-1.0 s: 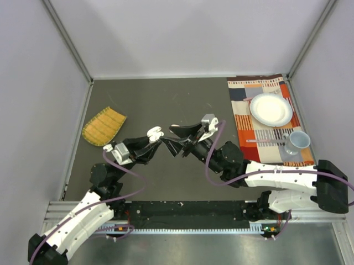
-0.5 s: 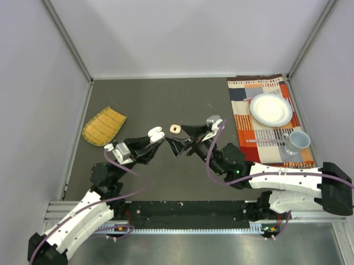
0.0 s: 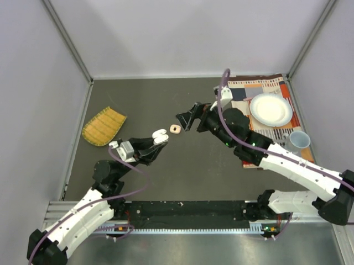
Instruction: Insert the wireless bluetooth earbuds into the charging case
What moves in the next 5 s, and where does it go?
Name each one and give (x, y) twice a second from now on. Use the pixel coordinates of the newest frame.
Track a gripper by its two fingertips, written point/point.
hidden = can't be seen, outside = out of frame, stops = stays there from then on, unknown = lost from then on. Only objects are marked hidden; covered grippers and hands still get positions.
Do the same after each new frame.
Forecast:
white earbud charging case: (160, 136) (174, 146) (177, 144) (181, 137) (185, 146) (185, 146) (184, 147) (184, 147) (182, 148) (176, 148) (170, 147)
robot's left gripper: (164, 136)/(167, 141) (176, 145)/(177, 151) (178, 146)/(180, 151) (183, 139)/(186, 141) (187, 148)/(190, 147) (186, 149)/(189, 147) (185, 150)/(188, 148) (181, 150)/(186, 147) (177, 150)/(182, 147) (154, 145)/(162, 144) (139, 131)/(158, 128)
robot's right gripper: (177, 115)/(194, 112) (164, 132)/(181, 129) (170, 137)/(187, 136) (200, 133)/(216, 141) (201, 134)/(217, 143) (201, 136)/(217, 144) (201, 137)/(218, 145) (200, 139)/(217, 146) (200, 139)/(217, 147) (201, 139)/(218, 146) (202, 136)/(221, 139)

